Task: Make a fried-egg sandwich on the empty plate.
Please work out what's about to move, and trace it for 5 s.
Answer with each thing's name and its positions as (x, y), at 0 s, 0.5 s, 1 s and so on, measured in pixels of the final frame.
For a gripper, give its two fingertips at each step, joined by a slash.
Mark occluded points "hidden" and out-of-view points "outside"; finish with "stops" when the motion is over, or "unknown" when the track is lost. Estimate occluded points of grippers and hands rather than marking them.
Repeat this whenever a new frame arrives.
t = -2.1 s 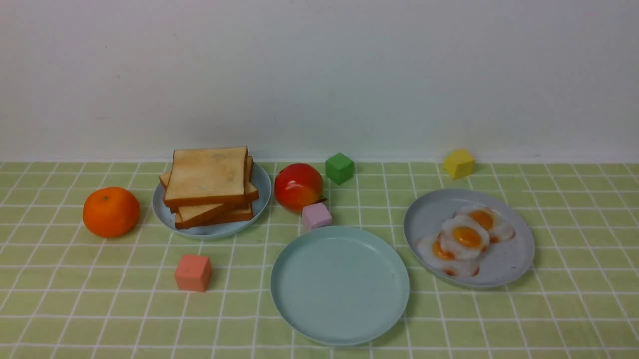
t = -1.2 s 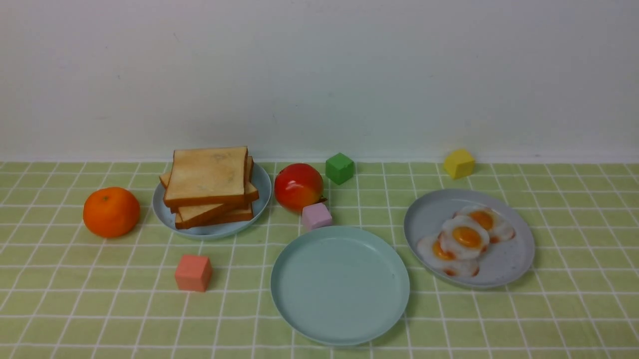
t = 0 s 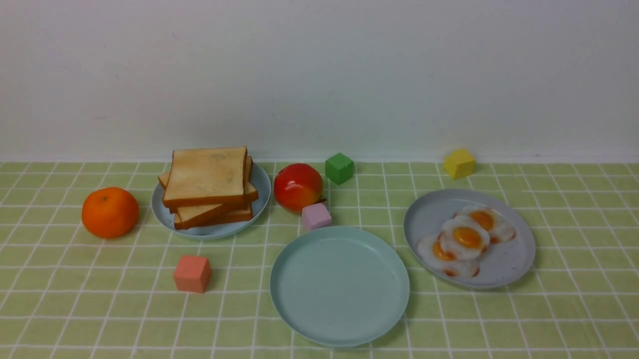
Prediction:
toast slice: (206, 177) (206, 177) (206, 177) (206, 177) (206, 177) (206, 177) (235, 186) (283, 202) (332, 218) (332, 243) (333, 267)
robot's left gripper: outside outside (93, 201)/(114, 189) (131, 179)/(155, 164) (154, 207)/(180, 191) (163, 198)/(187, 183) (174, 204)/(185, 198) (163, 151)/(169, 147) (288, 242)/(293, 237) (301, 295)/(314, 286) (264, 282)/(300, 251)
robot's right gripper: outside outside outside (580, 227)/(602, 230) (571, 237)/(593, 241) (570, 248)/(593, 251) (570, 249)/(593, 253) (570, 250)/(593, 253) (571, 250)/(593, 253) (571, 250)/(593, 253) (572, 239)/(597, 242)

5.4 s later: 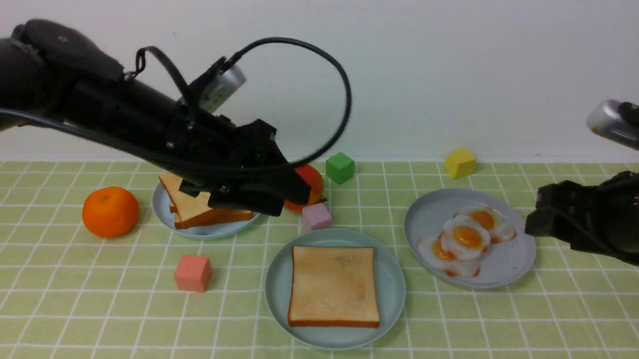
toast slice: (333, 286) (333, 286) (333, 286) (333, 286) (333, 286) (339, 287) (354, 289) stops
fried egg: (464, 237) (464, 237) (463, 237) (461, 236) (451, 217) (422, 213) (374, 271) (358, 290) stops
teal plate: (334, 288) (334, 288) (334, 288) (334, 288) (334, 288) (340, 289) (354, 290) stops
robot's left gripper: (284, 208)/(308, 198) (359, 211)/(359, 211) (366, 177)/(366, 177) (365, 189)/(365, 189) (311, 186)/(311, 186) (183, 263)/(183, 263) (179, 308)/(180, 308) (195, 291)/(197, 291) (142, 200)/(144, 200) (151, 177)/(160, 167) (165, 219)/(185, 196)
robot's right gripper: (528, 226)/(569, 239) (501, 234)/(534, 258) (475, 220)/(493, 246) (468, 225)/(483, 248) (478, 238)/(480, 242) (391, 213)/(394, 216) (351, 278)/(366, 288) (397, 181)/(434, 181) (448, 233)/(485, 208) (396, 280)/(432, 244) (400, 284)/(435, 248)

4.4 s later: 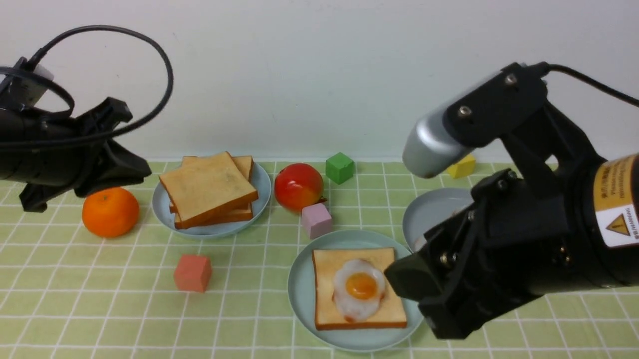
toast slice: (208, 189) (208, 189) (208, 189) (211, 189) (218, 166) (316, 211) (350, 258) (359, 280) stops
robot's left gripper: (143, 172)/(148, 168) (160, 219)/(182, 196) (174, 218)/(190, 197) (181, 218)/(193, 203) (189, 197)/(192, 193) (285, 221)/(289, 218) (323, 275)/(327, 272) (319, 304)/(335, 291) (274, 290)/(297, 259) (159, 235)/(165, 231) outside
robot's right gripper: (396, 279)/(432, 244) (400, 284)/(435, 248) (397, 285)/(433, 250) (394, 285)/(430, 251) (392, 287)/(428, 253) (413, 250)/(431, 236) (425, 247)/(425, 247) (430, 250)/(431, 250) (451, 207)/(453, 206) (499, 198)/(501, 197) (605, 183)/(607, 182)

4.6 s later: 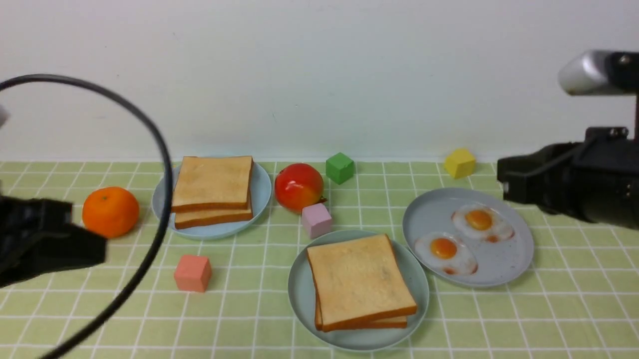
robot's left gripper: (97, 250)/(97, 250) outside outside outside outside outside outside outside stops
robot's right gripper: (502, 167)/(504, 167) outside outside outside outside outside outside outside outside outside outside

